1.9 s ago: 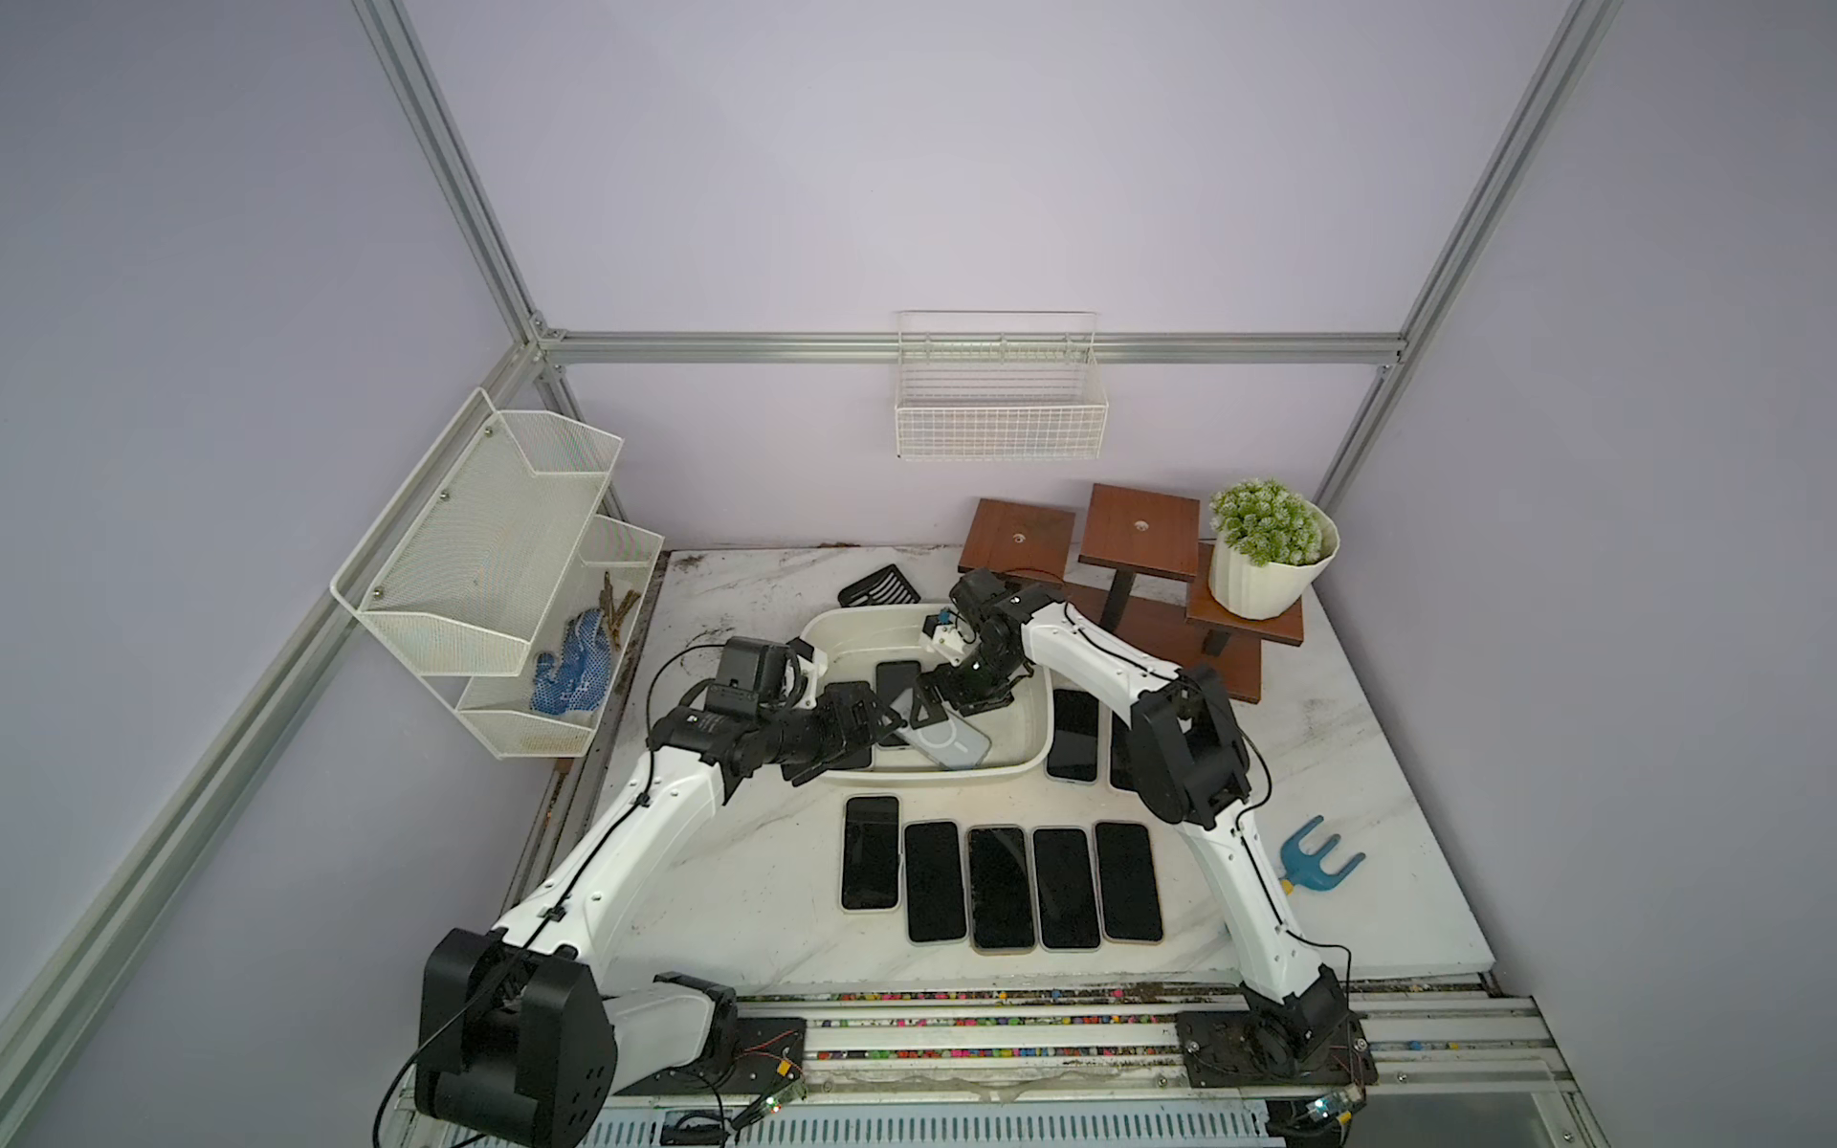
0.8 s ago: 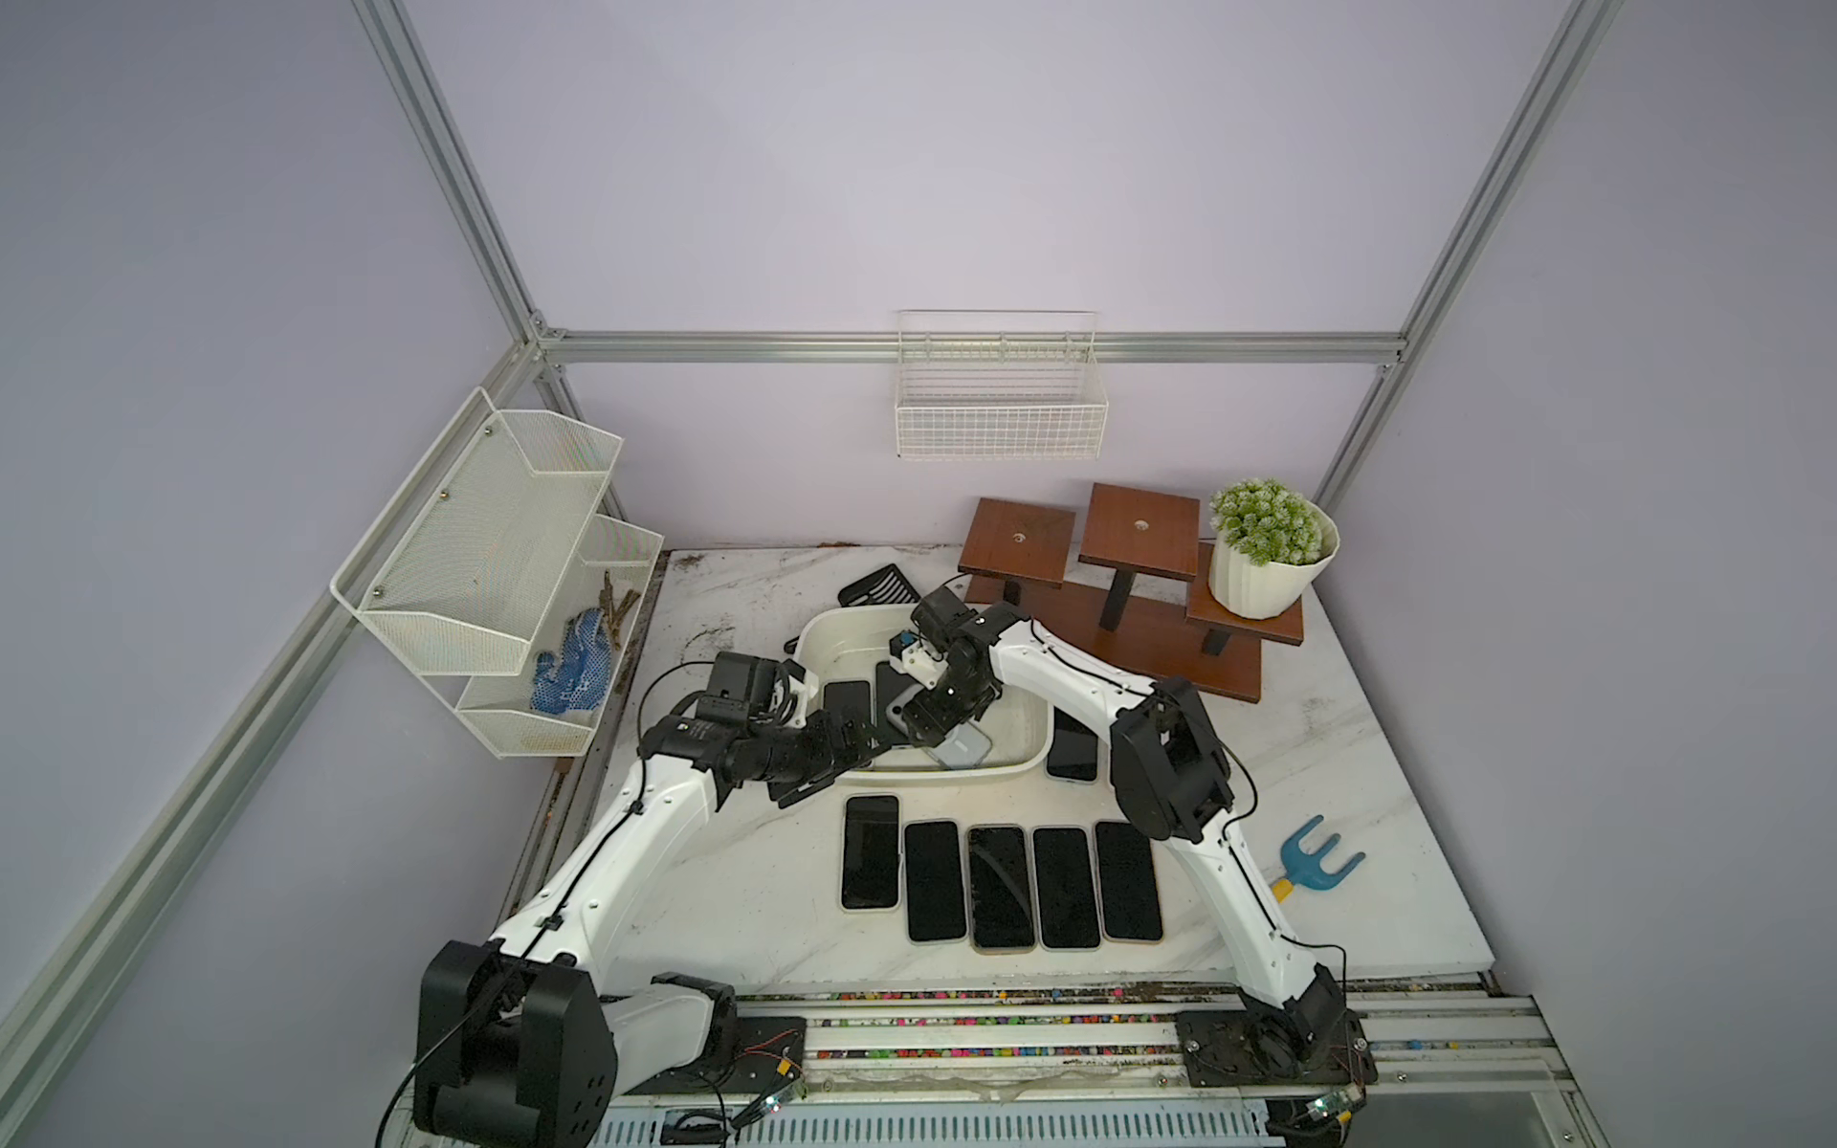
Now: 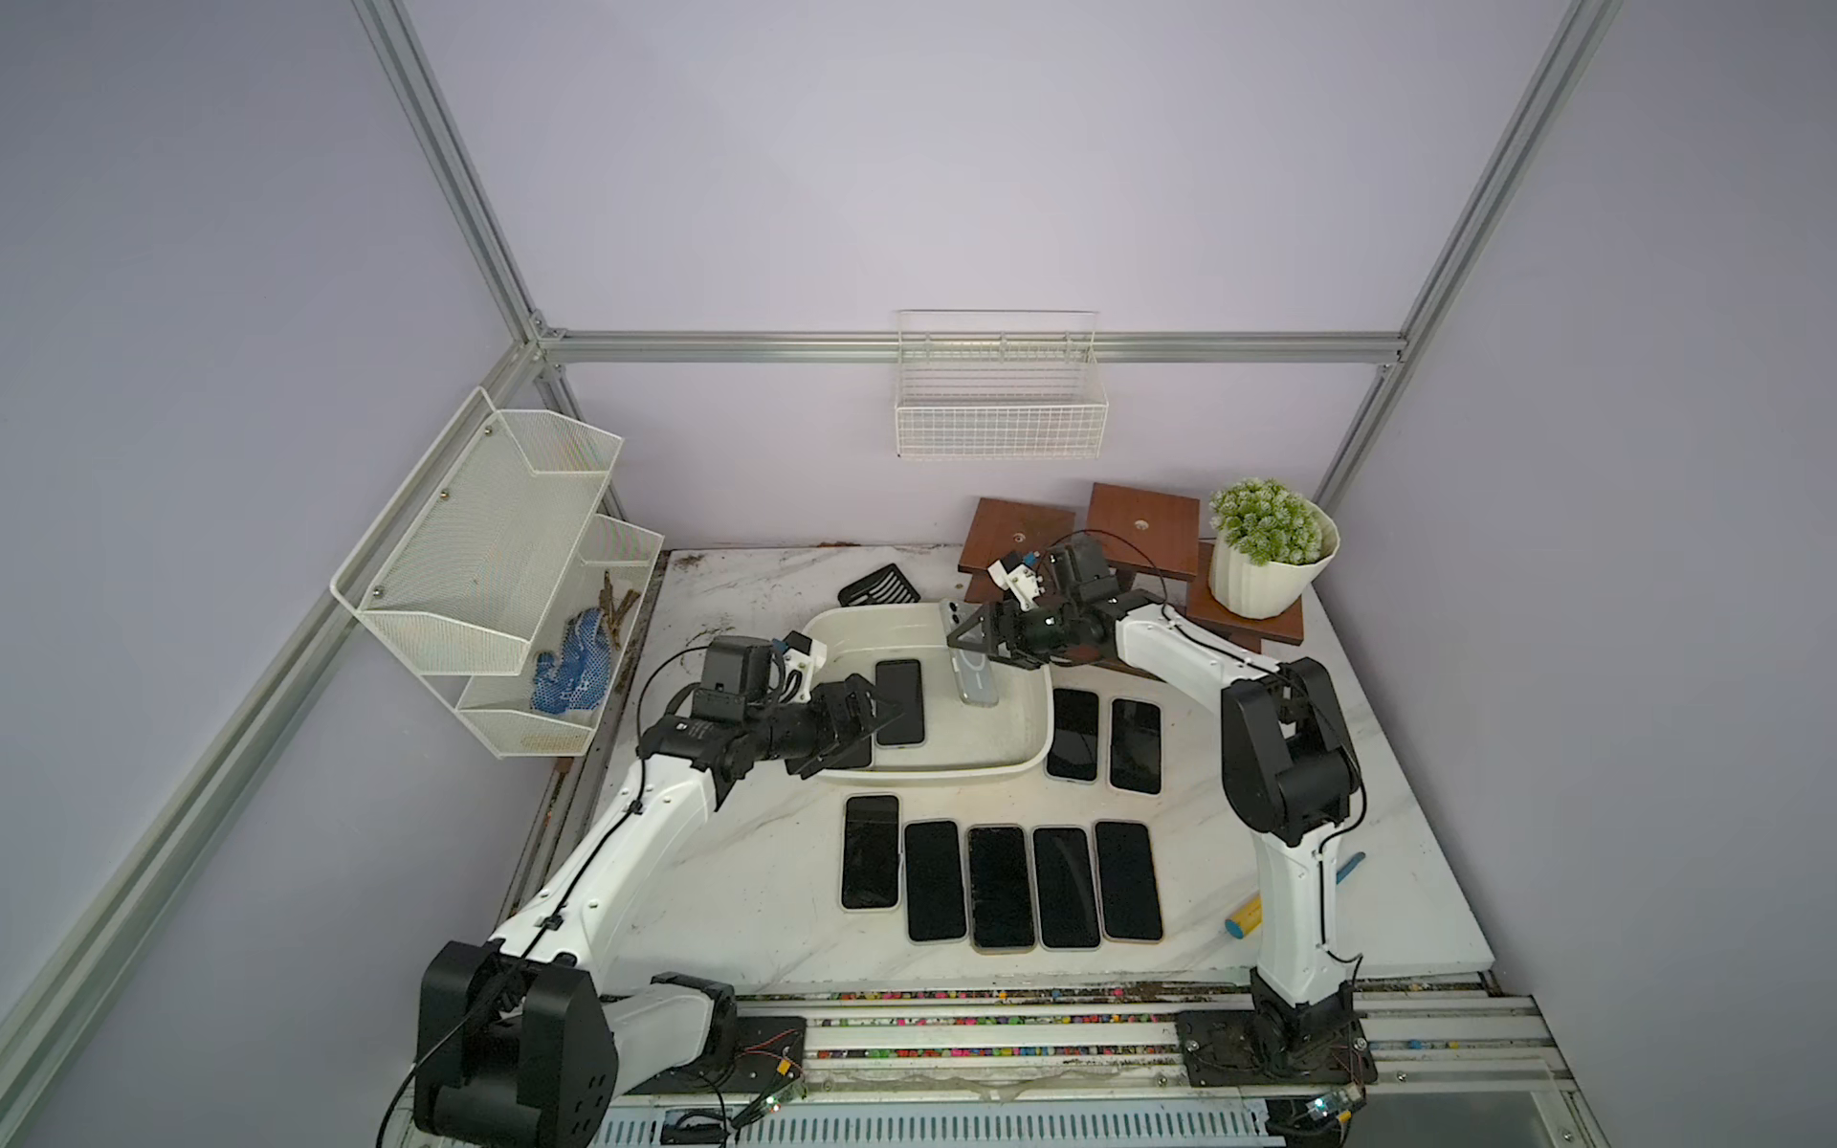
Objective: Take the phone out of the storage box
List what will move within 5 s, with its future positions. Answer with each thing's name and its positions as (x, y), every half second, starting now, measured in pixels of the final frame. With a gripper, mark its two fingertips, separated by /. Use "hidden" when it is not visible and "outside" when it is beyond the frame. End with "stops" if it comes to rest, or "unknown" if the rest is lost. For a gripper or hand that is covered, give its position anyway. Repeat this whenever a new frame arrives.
silver-backed phone: (970, 657) (968, 614) (972, 590) (981, 569) (990, 547) (998, 529) (1006, 526) (1003, 538) (982, 566) (979, 570) (967, 580)
robot's left gripper: (857, 741)/(901, 708) (907, 692)/(935, 659) (940, 654)/(957, 621) (958, 647)/(966, 610) (984, 617)/(977, 581) (1007, 586)/(994, 562) (994, 565)/(992, 562) (999, 587)/(988, 569) (991, 616)/(976, 578) (1001, 629)/(998, 590) (998, 629)/(1012, 598)
robot's right gripper: (948, 641)/(976, 654) (962, 577)/(952, 608) (975, 568)/(958, 599) (980, 551)/(962, 581) (1002, 518)/(970, 549) (1010, 509)/(973, 540) (1025, 498)/(982, 527) (1013, 519)/(976, 548) (994, 540)/(964, 571) (989, 543)/(960, 574) (973, 558)/(949, 590)

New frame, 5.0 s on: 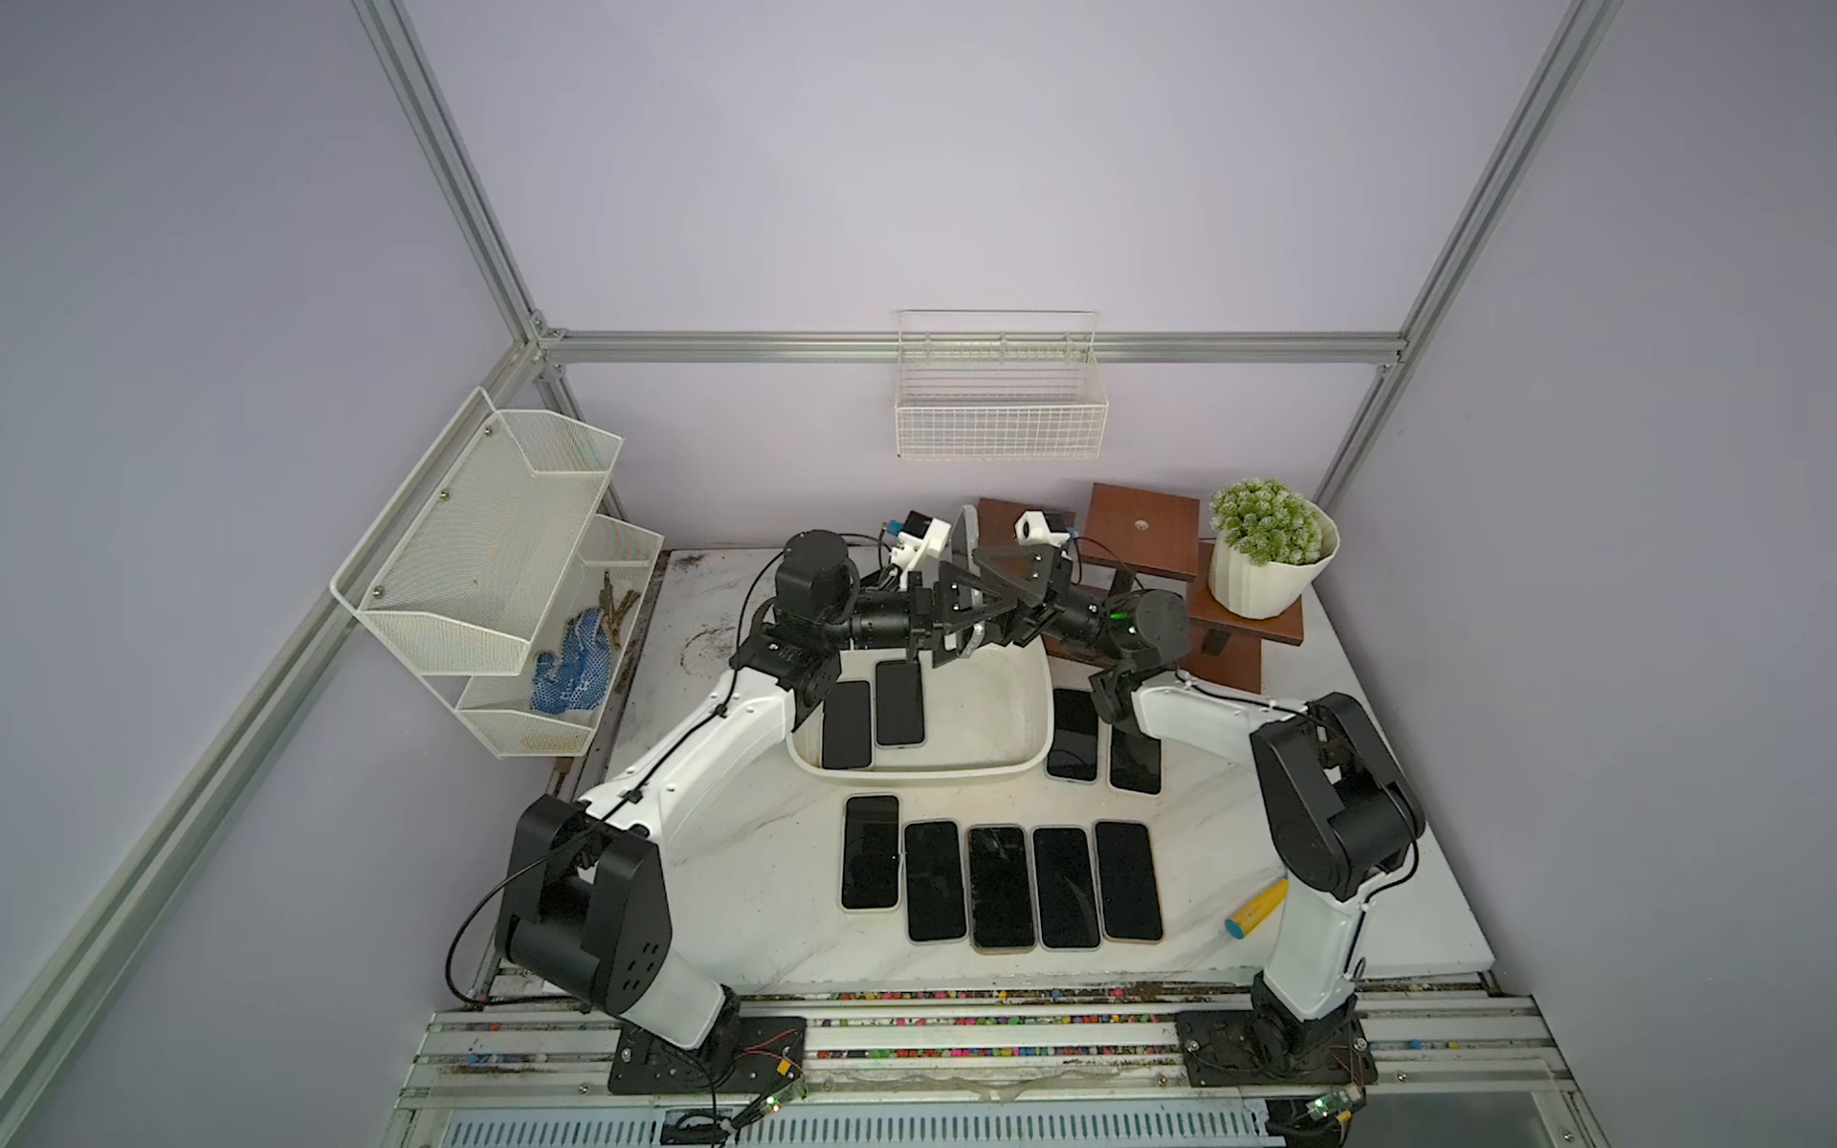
silver-backed phone: (967, 580) (956, 594) (924, 606) (832, 705) (780, 829) (778, 873) (797, 867) stops
robot's left gripper: (998, 629)/(1012, 598) (985, 645)/(1001, 621) (944, 653)/(971, 629) (824, 729)/(875, 710) (760, 879)/(823, 857) (758, 927)/(822, 906) (776, 915)/(838, 899) (765, 920)/(839, 901) (786, 792)/(861, 766) (778, 737)/(851, 707) (751, 761)/(825, 729)
robot's right gripper: (973, 558)/(949, 590) (960, 574)/(943, 604) (973, 559)/(956, 597) (985, 567)/(995, 595) (987, 619)/(1008, 641) (1002, 638)/(1023, 656) (1025, 651)/(1047, 667) (1033, 652)/(1056, 668) (1027, 644)/(1065, 657) (936, 660)/(997, 658) (877, 680)/(941, 675)

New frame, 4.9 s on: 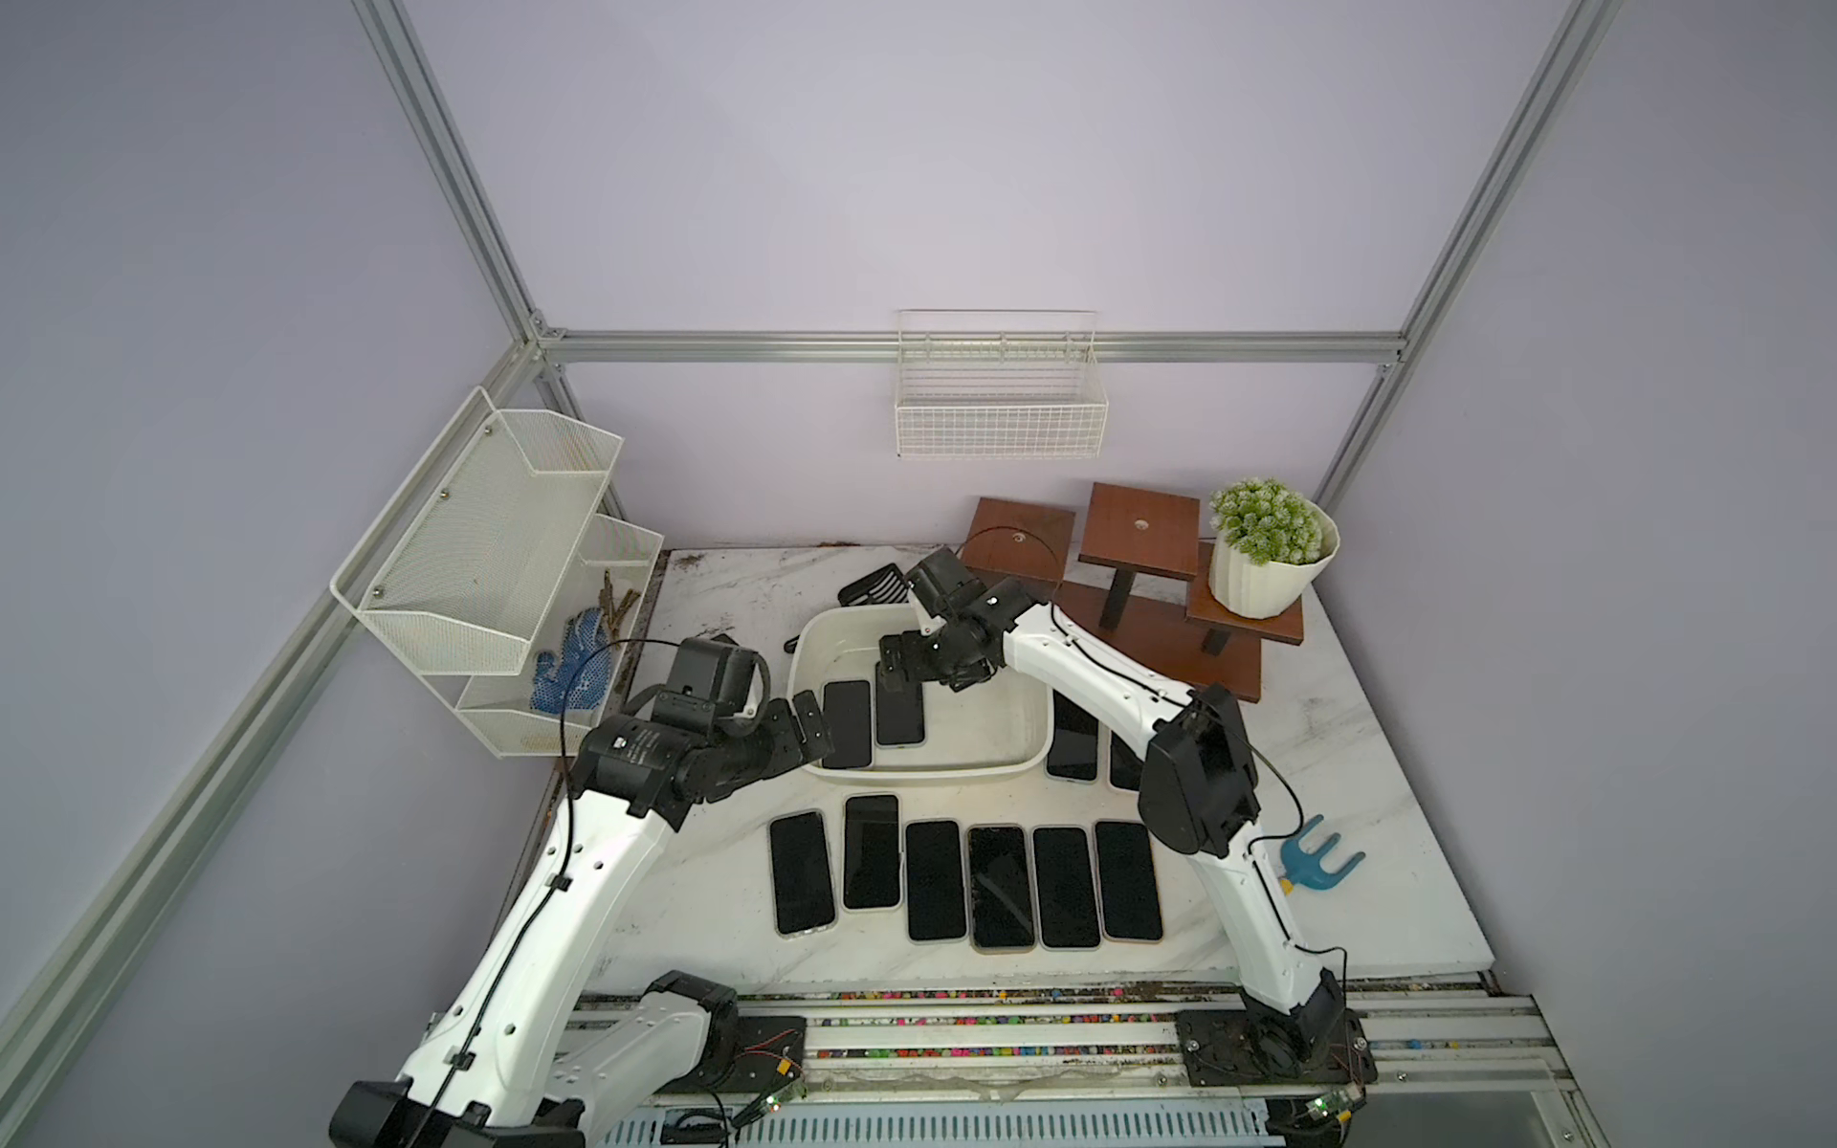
black phone: (898, 700) (898, 700) (898, 700) (899, 700) (915, 699) (971, 684) (958, 686) stops
robot's right gripper: (881, 677)/(945, 672) (873, 700)/(937, 689) (884, 721)/(946, 704) (870, 723)/(932, 709) (890, 720)/(951, 700) (956, 711)/(1015, 693) (923, 693)/(977, 671) (929, 702)/(977, 670) (931, 704)/(978, 672) (931, 709)/(972, 675) (938, 718)/(973, 688)

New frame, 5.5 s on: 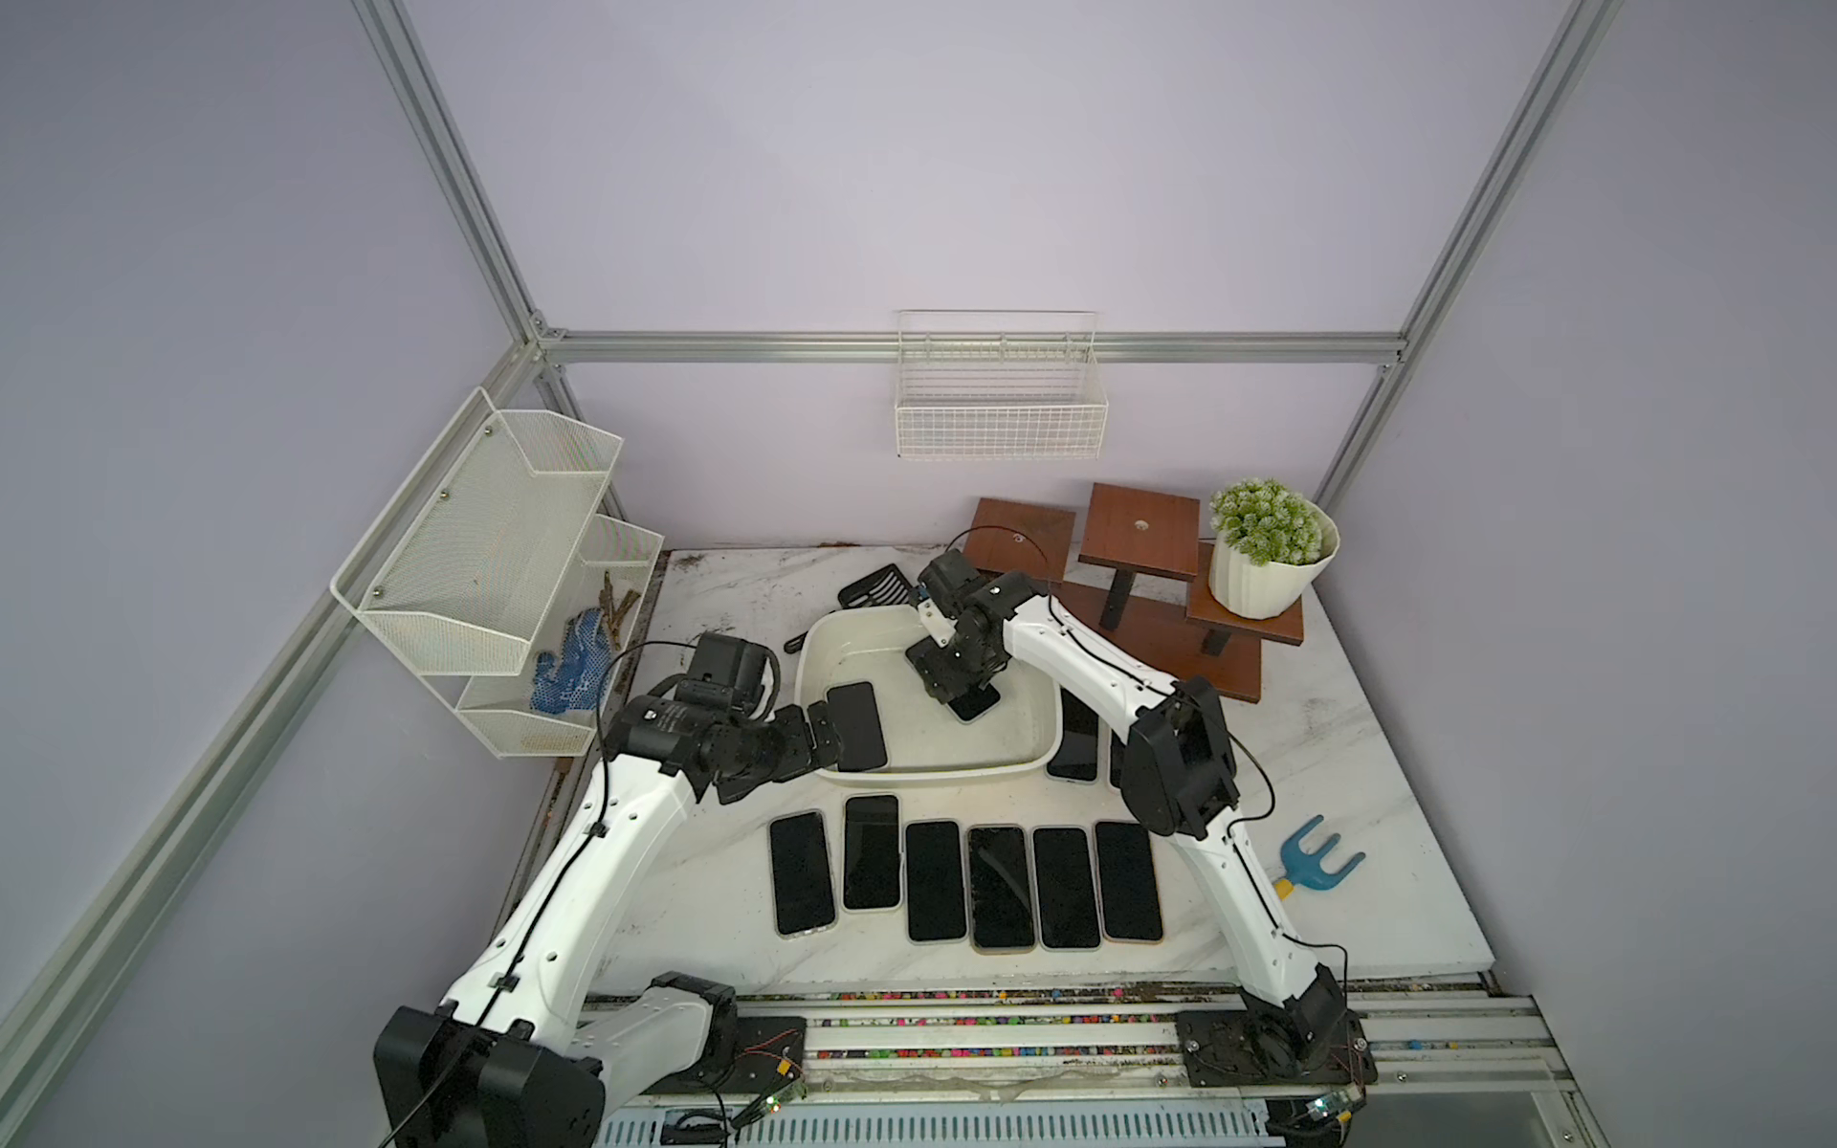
black phone: (953, 677) (990, 680) (1128, 746) (1194, 761) stops
robot's left gripper: (769, 772)/(841, 744) (831, 757)/(890, 729) (900, 748)/(957, 727) (902, 746)/(960, 726) (879, 748)/(940, 728) (865, 741)/(927, 722) (843, 745)/(908, 724) (814, 730)/(886, 710) (816, 712)/(886, 702) (821, 734)/(888, 725) (826, 733)/(889, 722)
robot's right gripper: (930, 689)/(970, 664) (964, 686)/(1012, 664) (1098, 750)/(1153, 739) (1170, 759)/(1228, 764) (1171, 762)/(1225, 767) (1170, 758)/(1224, 763) (1176, 722)/(1242, 730) (1145, 714)/(1208, 721) (1084, 718)/(1141, 716) stops

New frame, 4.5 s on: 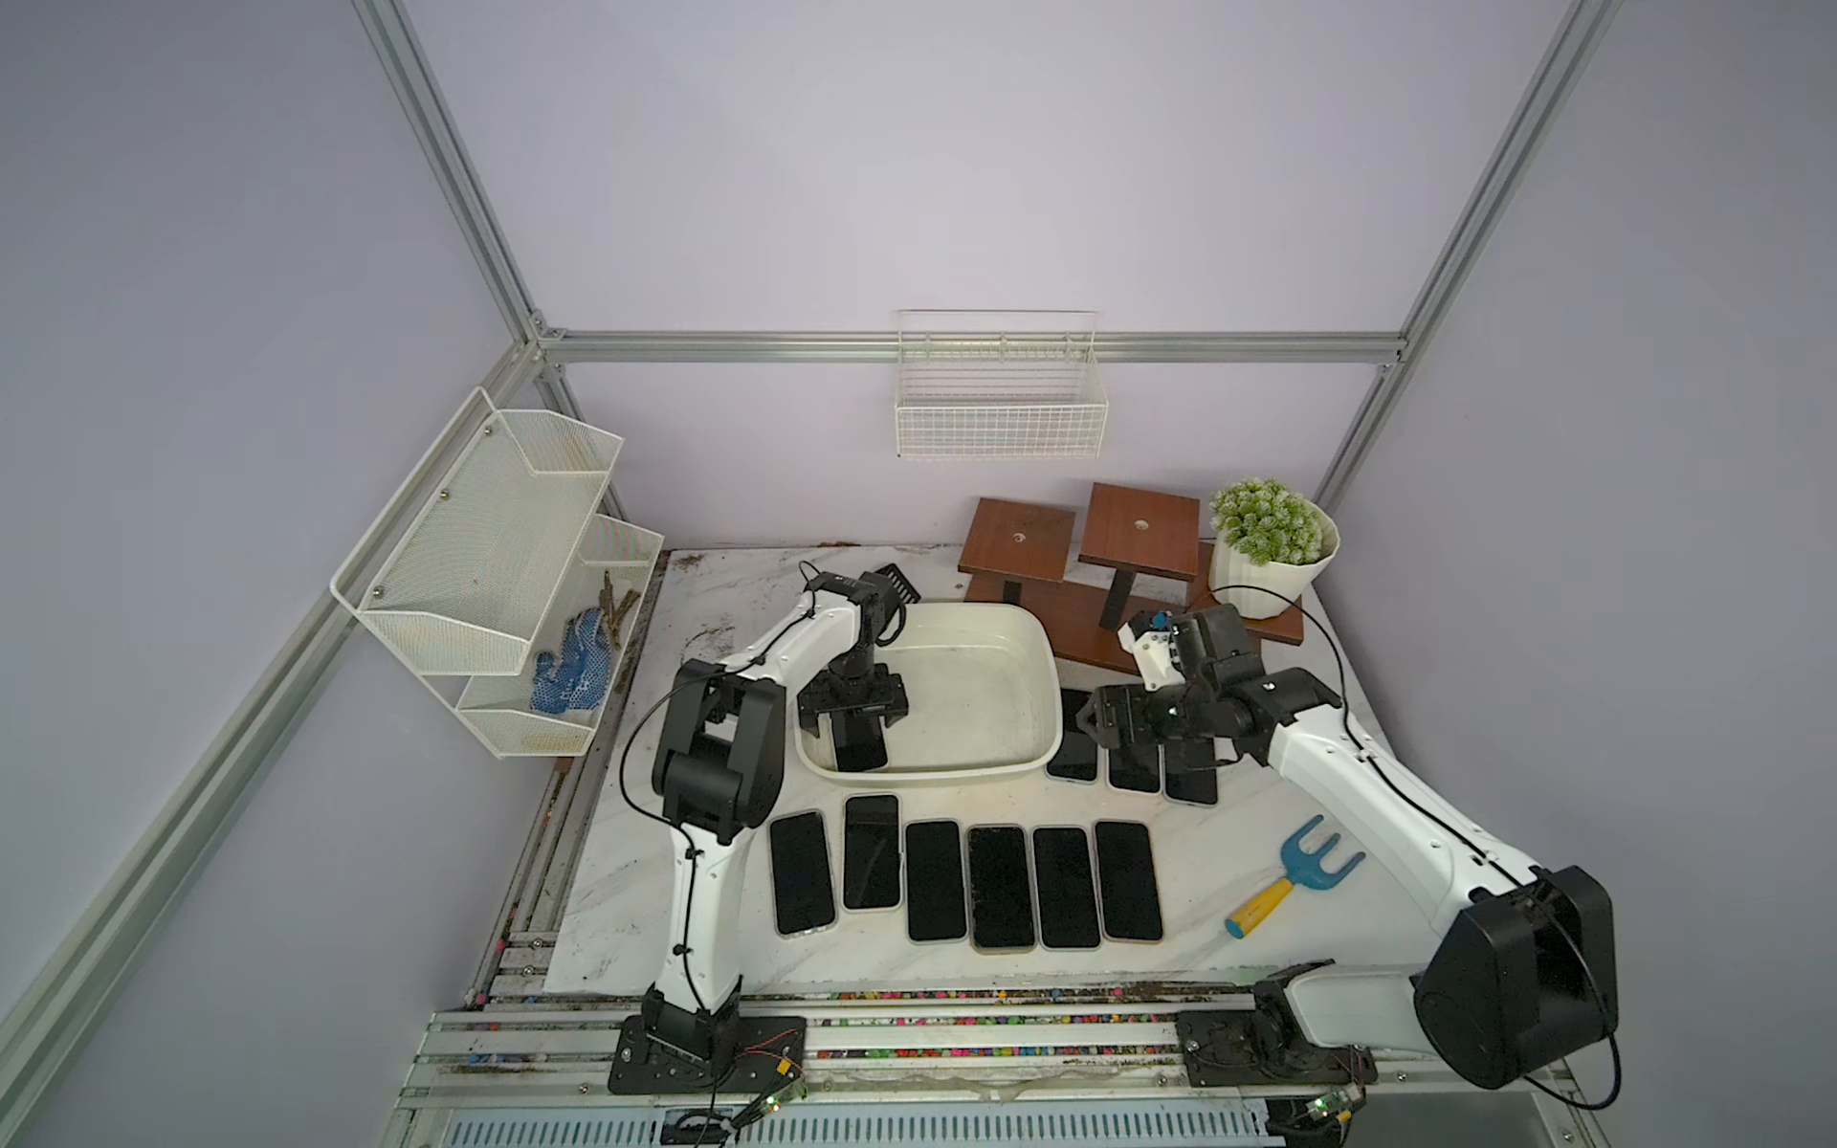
black phone: (855, 726) (855, 726) (896, 717) (904, 717) (901, 717) (899, 715) (896, 717) (876, 686) (809, 686) (745, 738) (737, 755)
robot's left gripper: (821, 734)/(888, 725) (826, 733)/(889, 722) (873, 712)/(936, 707) (880, 712)/(942, 716) (882, 713)/(929, 716) (881, 710)/(928, 714) (881, 712)/(928, 717) (874, 659)/(924, 662) (785, 675)/(842, 668) (691, 747)/(749, 729) (716, 758)/(768, 742)
robot's right gripper: (1080, 719)/(1136, 717) (1081, 724)/(1136, 716) (1084, 726)/(1140, 716) (1081, 720)/(1137, 713) (1079, 701)/(1135, 696) (1073, 699)/(1130, 696) (1067, 696)/(1127, 693) (1058, 694)/(1118, 691) (1025, 711)/(1082, 703) stops

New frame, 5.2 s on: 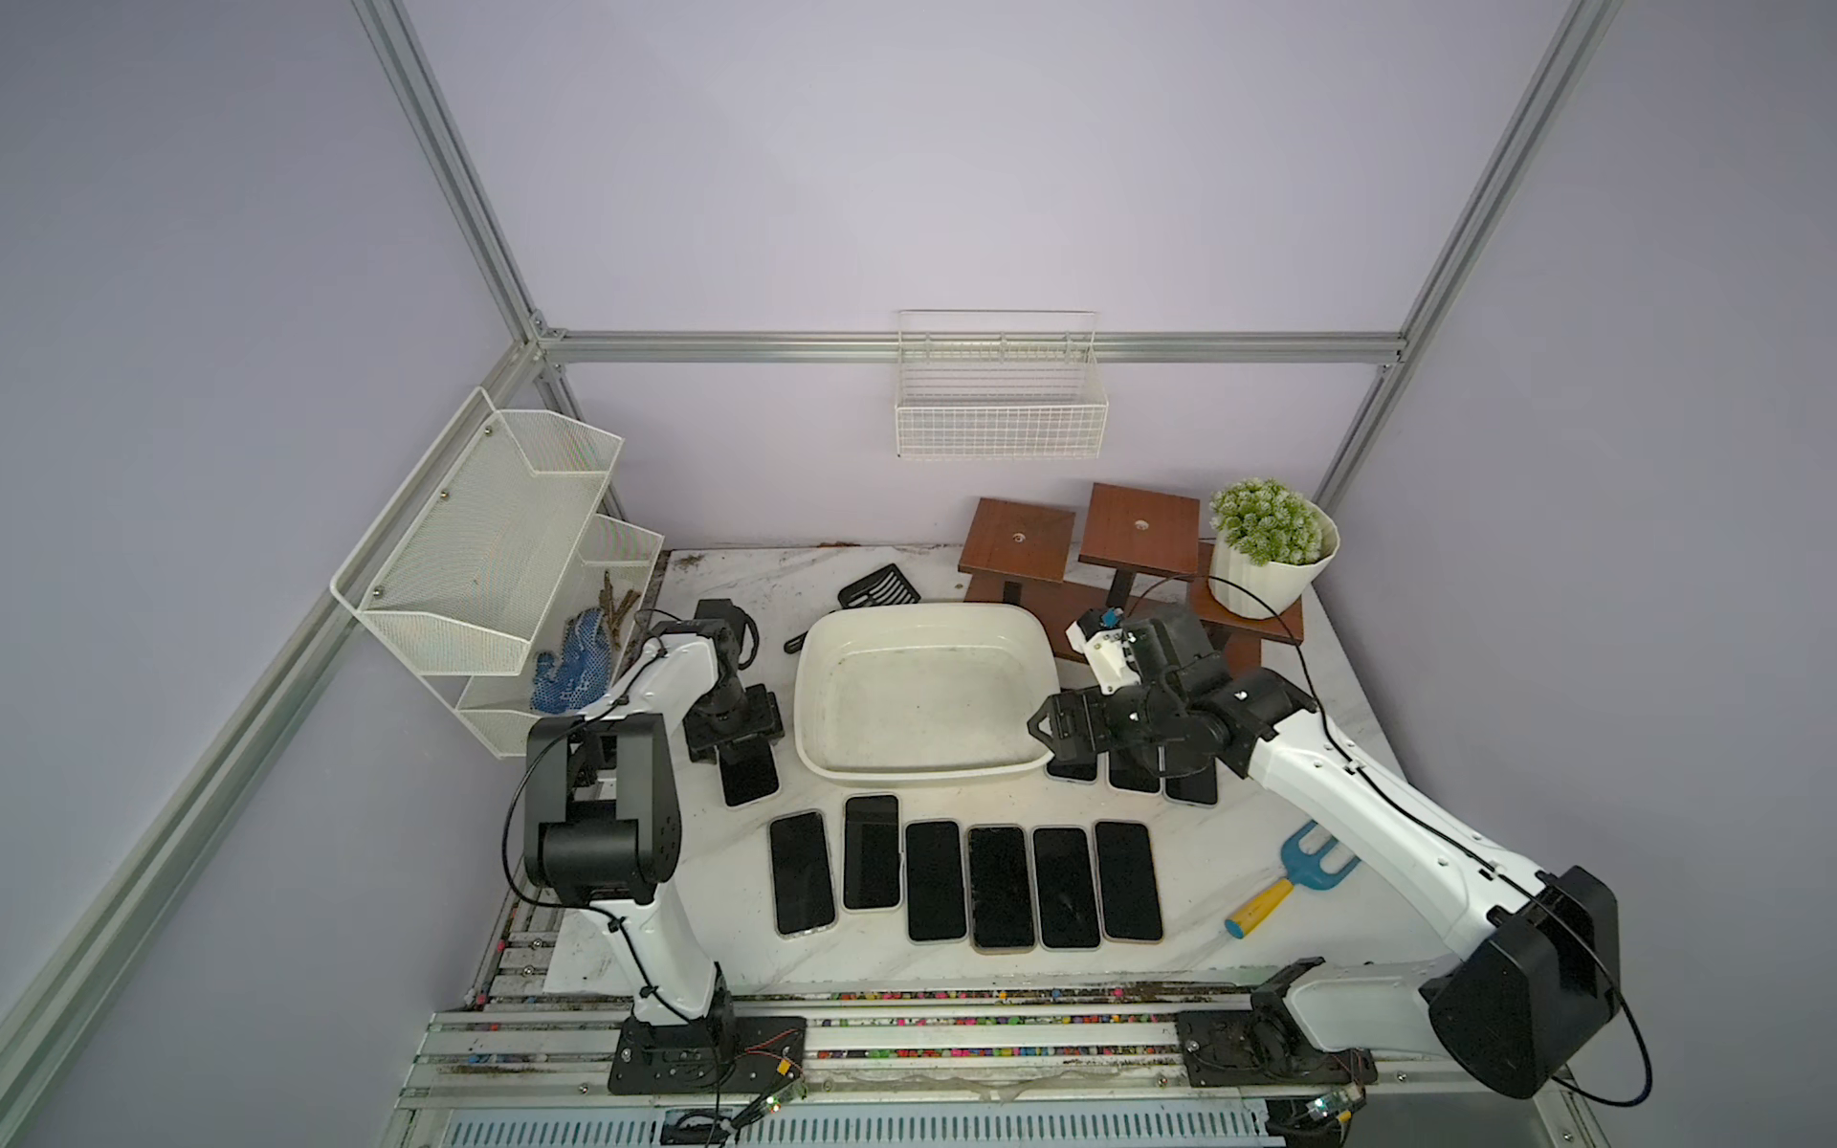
robot's left gripper: (721, 758)/(772, 742) (736, 765)/(785, 748) (736, 765)/(791, 746) (734, 758)/(798, 732) (701, 697)/(771, 663) (666, 725)/(739, 686) (655, 735)/(730, 700) (649, 732)/(727, 709) (673, 717)/(746, 705) (706, 716)/(776, 715) (698, 704)/(768, 700)
robot's right gripper: (1029, 727)/(1089, 714) (1044, 739)/(1106, 725) (1049, 746)/(1112, 732) (1048, 745)/(1110, 731) (1031, 714)/(1090, 698) (1070, 636)/(1137, 621) (1196, 623)/(1273, 637) (1204, 687)/(1273, 708) (1191, 681)/(1260, 694) stops

